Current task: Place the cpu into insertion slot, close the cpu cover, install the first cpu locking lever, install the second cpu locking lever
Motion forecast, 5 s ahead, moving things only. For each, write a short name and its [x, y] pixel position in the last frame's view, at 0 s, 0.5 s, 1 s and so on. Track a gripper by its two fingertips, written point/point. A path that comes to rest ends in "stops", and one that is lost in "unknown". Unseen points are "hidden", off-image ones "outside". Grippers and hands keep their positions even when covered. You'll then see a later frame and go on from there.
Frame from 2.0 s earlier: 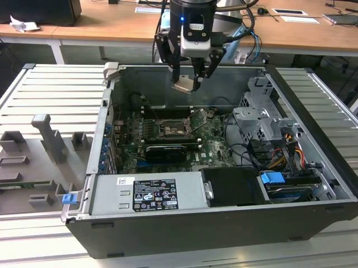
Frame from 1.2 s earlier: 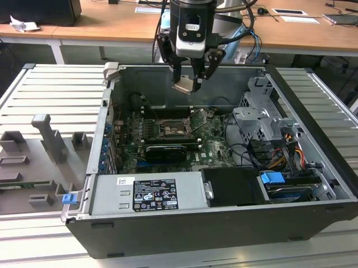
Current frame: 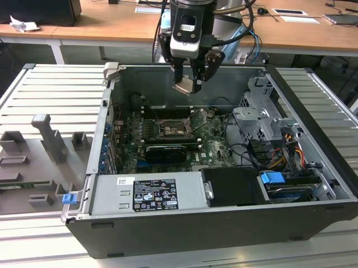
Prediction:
silver square CPU: [186, 87] [186, 87] [186, 87] [187, 88] [187, 89] [187, 90] [186, 91] stops
gripper: [195, 93]/[179, 85] [195, 94]/[180, 85] [195, 95]/[181, 86] [195, 96]/[181, 86] [194, 97]/[181, 87] [194, 98]/[181, 88] [194, 100]/[181, 90] [194, 100]/[181, 90] stops

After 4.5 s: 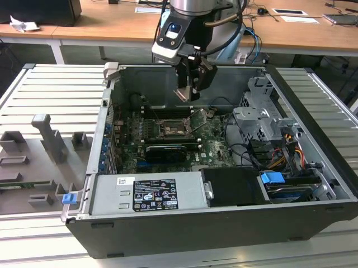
silver square CPU: [187, 93] [188, 94] [188, 95] [189, 96] [189, 97] [189, 98] [187, 101] [185, 105] [184, 108] [184, 109] [183, 111]
gripper: [193, 102]/[183, 91] [193, 103]/[184, 91] [192, 104]/[185, 92] [191, 104]/[186, 92] [191, 105]/[187, 93] [190, 107]/[187, 95] [185, 111]/[183, 99] [185, 114]/[182, 102] [184, 117]/[182, 104] stops

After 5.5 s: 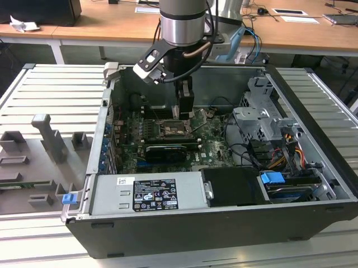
silver square CPU: [183, 112] [182, 114] [182, 117] [181, 119] [180, 121] [180, 124] stops
gripper: [184, 121]/[182, 108] [184, 123]/[181, 110] [182, 125]/[180, 112] [182, 127]/[180, 114] [181, 130]/[179, 117] [180, 132]/[178, 120] stops

